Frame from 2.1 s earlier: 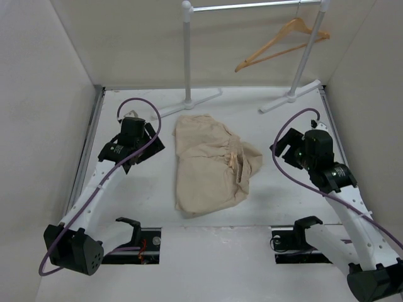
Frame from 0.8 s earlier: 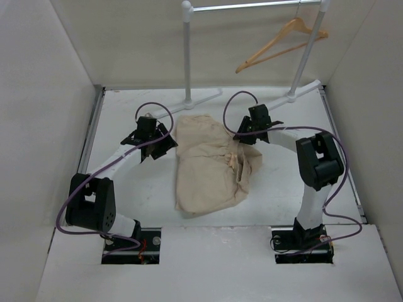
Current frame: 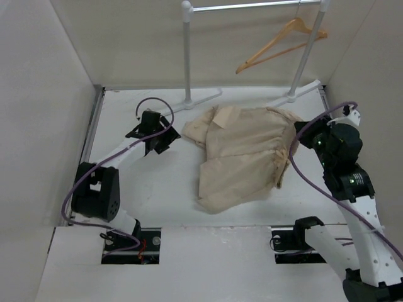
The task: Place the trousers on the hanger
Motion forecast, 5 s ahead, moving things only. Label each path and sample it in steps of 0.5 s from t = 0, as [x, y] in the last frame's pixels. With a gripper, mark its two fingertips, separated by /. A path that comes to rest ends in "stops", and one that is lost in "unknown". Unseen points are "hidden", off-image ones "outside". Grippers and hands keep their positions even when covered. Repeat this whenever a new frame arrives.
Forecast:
beige trousers: [242, 153] [243, 162] [237, 146] [237, 141] [239, 140] [243, 141] [243, 142] [240, 139] [238, 133] [231, 136] [230, 137]
robot's left gripper: [169, 146]/[180, 137] [195, 136]/[197, 135] [137, 98]/[138, 97] [119, 107]/[120, 105] [133, 133]/[146, 126] [155, 130]/[165, 125] [166, 118]/[172, 116] [159, 121]/[160, 120] [110, 84]/[113, 82] [170, 148]/[181, 143] [221, 180]/[232, 178]
robot's right gripper: [296, 123]/[296, 123] [298, 137]/[298, 137] [314, 124]/[314, 124] [316, 108]/[316, 108] [311, 107]/[311, 107] [312, 107]/[312, 107] [307, 117]/[307, 117] [306, 117]/[306, 117] [311, 102]/[311, 102] [307, 90]/[312, 96] [303, 111]/[303, 111]

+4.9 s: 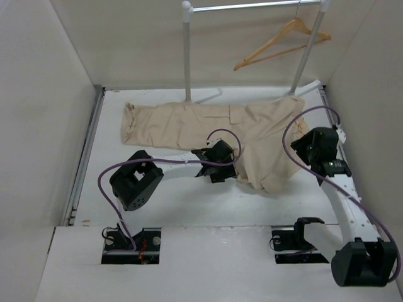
beige trousers: [230, 137] [230, 137] [229, 137] [224, 140] [224, 147] [223, 147] [222, 144] [211, 142] [209, 147] stops
robot's left gripper: [225, 180]/[236, 177] [238, 173]/[241, 171] [222, 164]/[224, 164] [218, 128]/[222, 128] [171, 176]/[183, 173] [180, 187]/[190, 180] [168, 150]/[169, 149] [134, 167]/[143, 161] [124, 197]/[134, 187] [127, 183]/[128, 182] [108, 172]/[114, 164]
robot's right gripper: [294, 143]/[301, 151] [303, 166]/[306, 174] [306, 156]/[306, 156] [308, 150]/[308, 150] [308, 150]/[308, 150] [309, 149]/[309, 149] [307, 151]/[307, 151] [303, 152]/[303, 152] [302, 157]/[302, 157] [301, 157]/[301, 157] [306, 160]/[306, 160]

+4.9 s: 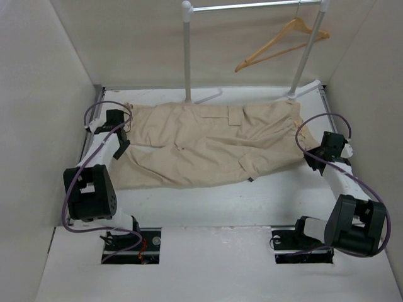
beige trousers: [207, 144] [207, 146] [211, 143] [210, 147] [208, 152] [207, 154] [201, 154] [195, 156] stops
robot's left gripper: [117, 155]/[121, 150] [113, 184]/[118, 174] [109, 170]/[110, 169] [105, 201]/[108, 194] [115, 153]/[122, 144] [123, 132]/[134, 128] [115, 136]/[116, 135] [87, 153]/[93, 144] [129, 152]/[135, 145] [153, 178]/[161, 172] [134, 196]/[143, 187]
robot's right gripper: [306, 157]/[306, 157] [301, 163]/[301, 163] [303, 167]/[303, 167] [305, 176]/[305, 176] [312, 161]/[319, 173] [291, 167]/[297, 174] [285, 165]/[292, 172] [282, 163]/[291, 173] [289, 155]/[291, 157] [301, 129]/[310, 139] [308, 149]/[308, 149]

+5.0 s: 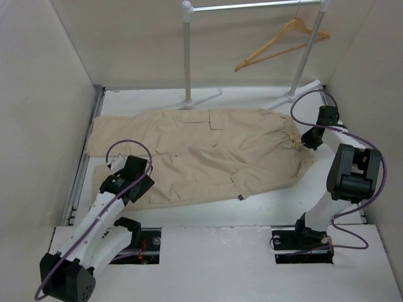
robot's left gripper: [140, 192]/[149, 184] [116, 198]/[120, 187] [113, 176]/[117, 165] [99, 172]/[103, 160] [107, 203]/[109, 190] [106, 191]/[106, 189] [105, 184]/[106, 183] [94, 184]/[94, 183] [80, 166]/[81, 165] [83, 144]/[84, 142] [93, 159]/[93, 157]
robot's right gripper: [304, 144]/[304, 144] [312, 129]/[317, 140] [296, 141]/[302, 151] [283, 141]/[290, 152] [269, 157]/[278, 168] [297, 167]/[303, 178] [304, 171]/[307, 178] [322, 169]/[322, 169] [318, 170]/[318, 170] [298, 151]/[302, 157] [290, 184]/[293, 189]

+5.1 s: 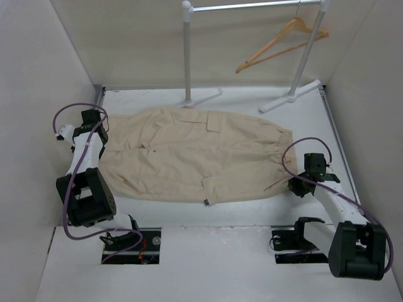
beige trousers: [193, 156] [195, 147] [197, 141] [199, 134] [201, 128] [200, 128] [201, 129] [206, 143] [206, 158] [204, 160] [203, 160]
robot's left gripper: [92, 160]/[93, 158] [81, 147]/[82, 146] [87, 116]/[88, 115] [96, 109]/[103, 103] [104, 146]/[111, 135] [108, 154]/[112, 143] [110, 147]/[110, 146] [107, 171]/[108, 169] [104, 167]/[109, 157] [183, 161]/[187, 159] [184, 175]/[187, 173]
robot's right gripper: [290, 186]/[292, 188] [306, 155]/[306, 155] [303, 116]/[303, 116] [292, 100]/[297, 109] [293, 121]/[298, 130] [292, 131]/[297, 140] [298, 137]/[298, 137] [313, 161]/[313, 161] [317, 153]/[322, 168] [313, 155]/[318, 171] [311, 158]/[316, 173]

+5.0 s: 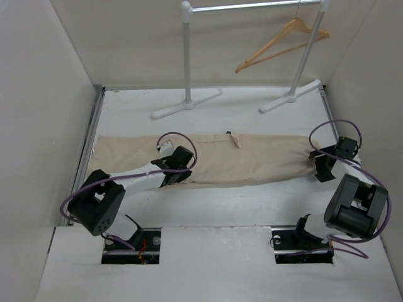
beige trousers: [203, 160] [200, 162] [200, 163] [226, 160] [229, 159] [205, 164] [187, 167] stops
robot's left gripper: [184, 175]/[187, 173] [184, 177]/[186, 176] [178, 182]/[184, 178] [178, 171]/[187, 166] [137, 174]/[144, 166] [120, 182]/[125, 172] [122, 175]/[129, 166] [145, 173]/[152, 165] [138, 172]/[144, 164] [159, 163]/[162, 161] [161, 185]/[165, 182]
robot's right gripper: [311, 158]/[317, 174] [310, 162]/[311, 165] [318, 155]/[319, 156] [350, 110]/[351, 111] [243, 93]/[245, 93] [152, 140]/[157, 140] [164, 143]/[168, 143] [228, 171]/[228, 171] [243, 185]/[243, 185] [232, 145]/[232, 146] [232, 146]/[232, 146]

